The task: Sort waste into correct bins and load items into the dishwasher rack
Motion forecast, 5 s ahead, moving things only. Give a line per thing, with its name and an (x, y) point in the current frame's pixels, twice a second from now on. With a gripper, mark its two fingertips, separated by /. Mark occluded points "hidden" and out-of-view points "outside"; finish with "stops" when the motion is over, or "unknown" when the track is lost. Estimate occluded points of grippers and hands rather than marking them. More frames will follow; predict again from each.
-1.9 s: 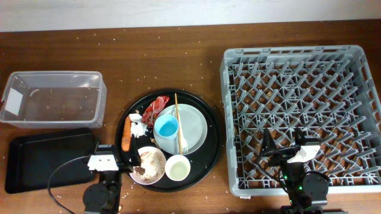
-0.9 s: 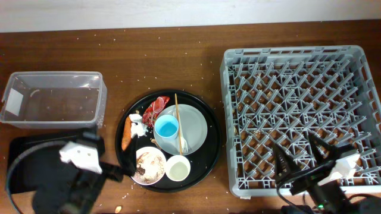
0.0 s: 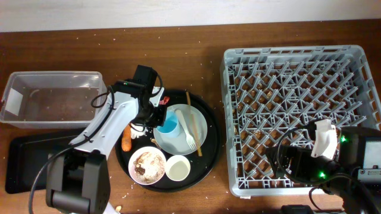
blue cup: (168, 124) (199, 121) (222, 133) (244, 128) (295, 136) (321, 156) (319, 154) (319, 154) hidden (319, 154) (319, 154)
white cup: (178, 168) (178, 168) (178, 168) (178, 168) (178, 168) (178, 168) (178, 168) (181, 165) (206, 146) (223, 137) (313, 145)
wooden chopstick: (194, 124) (208, 121) stops
robot's left gripper: (159, 124)/(159, 124) (185, 113)/(185, 113) (218, 130)/(218, 130) (228, 112)/(226, 129) (174, 106)/(196, 113) (171, 112)/(194, 118) (150, 144)/(182, 152) (170, 171)/(170, 171) (211, 134)/(211, 134) (205, 124)/(216, 134) (197, 127)/(214, 136)
robot's right gripper: (267, 152)/(297, 155) (250, 148)/(268, 137) (246, 162)/(251, 136) (235, 148)/(240, 133) (297, 147)/(316, 152) (316, 138)/(340, 153) (290, 150)/(319, 157) (273, 156)/(302, 156) (233, 156)/(241, 138) (230, 148)/(234, 137) (347, 140)/(358, 154)

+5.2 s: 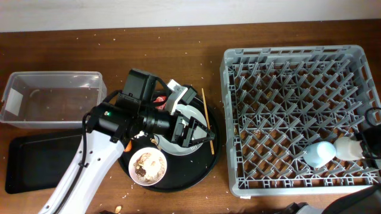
white plastic fork: (186, 129) (186, 129) (186, 129) (186, 129) (186, 129) (187, 129) (184, 131) (189, 127) (218, 112) (240, 121) (240, 121)
grey plate: (180, 130) (180, 130) (180, 130) (180, 130) (180, 130) (180, 130) (181, 130) (181, 130) (185, 129) (185, 129) (194, 124)
robot's left gripper: (197, 127)/(214, 136) (162, 138)/(190, 143) (128, 128)/(157, 123) (102, 146)/(135, 136) stops
robot's right gripper: (353, 140)/(361, 155) (287, 139)/(313, 141) (230, 136)/(246, 132) (201, 116)/(210, 114) (184, 133)/(193, 129) (188, 131)/(188, 131) (210, 114)/(219, 111) (181, 136)/(185, 136) (209, 113)/(209, 113) (216, 120)/(227, 118) (196, 142)/(210, 144)

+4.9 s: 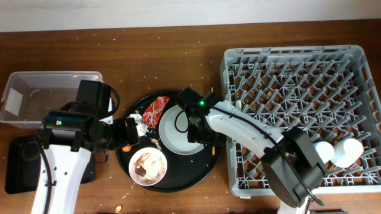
grey plate: (185, 129) (232, 102) (279, 74) (283, 78) (288, 82) (292, 86) stops
wooden chopstick: (213, 122) (210, 124) (206, 125) (206, 125) (206, 125) (206, 125) (240, 95) (233, 117) stops
red wrapper: (155, 111) (155, 112) (155, 114) (155, 114) (155, 114) (155, 114) (155, 114) (155, 114) (155, 114) (154, 115) (143, 115)
robot's left gripper: (101, 146)/(135, 136) (101, 146)/(135, 136) (101, 145)/(135, 136) (101, 146)/(135, 136) (101, 146)/(135, 136) (101, 145)/(135, 136) (101, 145)/(135, 136) (101, 145)/(134, 136) (101, 145)/(135, 136) (147, 106)/(166, 108) (154, 107)/(154, 107)
robot's right gripper: (196, 139)/(211, 141) (202, 141)/(203, 141) (315, 87)/(315, 87) (315, 83)/(326, 81) (205, 128)/(217, 126) (206, 133)/(210, 132) (241, 112)/(241, 112) (260, 122)/(279, 119) (261, 152)/(297, 140) stops

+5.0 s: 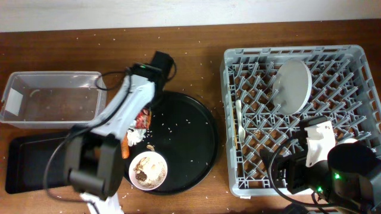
red wrapper: (143, 115) (54, 152) (71, 120) (77, 108) stops
crumpled white napkin: (136, 133) (136, 133) (136, 133) (136, 133) (136, 136) (87, 103) stops
carrot: (124, 141) (124, 141) (124, 141) (124, 141) (124, 141) (124, 141) (124, 143) (87, 149) hidden (72, 159) (72, 159)
pale pink bowl: (148, 171) (148, 171) (148, 171) (148, 171) (148, 171) (148, 171) (150, 172) (152, 171) (152, 171) (151, 168) (104, 150)
rice and food scraps: (149, 172) (149, 172) (149, 172) (149, 172) (149, 172) (149, 172) (151, 173) (154, 172) (154, 172) (153, 169) (103, 159)
robot's left gripper: (154, 107)/(154, 107) (50, 136)/(50, 136) (65, 83)/(65, 83) (139, 122)/(151, 122) (137, 130)/(137, 130) (73, 99)/(88, 90) (119, 151)/(131, 147) (91, 156)/(96, 151) (118, 147)/(136, 140) (168, 173)/(172, 174) (110, 136)/(110, 136)

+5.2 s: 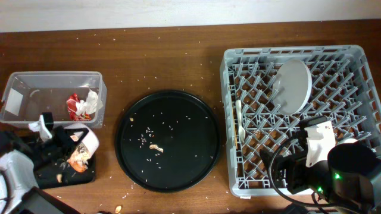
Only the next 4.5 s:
pale pink bowl: (81, 141) (57, 141) (157, 100) (234, 83) (252, 101) stops
rice and food scraps: (78, 155) (67, 160) (62, 161) stops
robot's left gripper: (88, 130)/(88, 130) (57, 135)/(57, 135) (155, 113)/(155, 113) (270, 97)/(270, 97) (238, 94)/(245, 86) (86, 108)/(125, 107) (84, 110)/(124, 110) (84, 109)/(124, 110) (96, 123)/(132, 127) (103, 135)/(134, 136)
robot's right gripper: (261, 152)/(297, 140) (261, 152)/(297, 140) (261, 152)/(297, 140) (261, 152)/(296, 140) (261, 152)/(296, 140) (261, 153)/(296, 140) (275, 129)/(312, 121) (258, 132)/(288, 127) stops

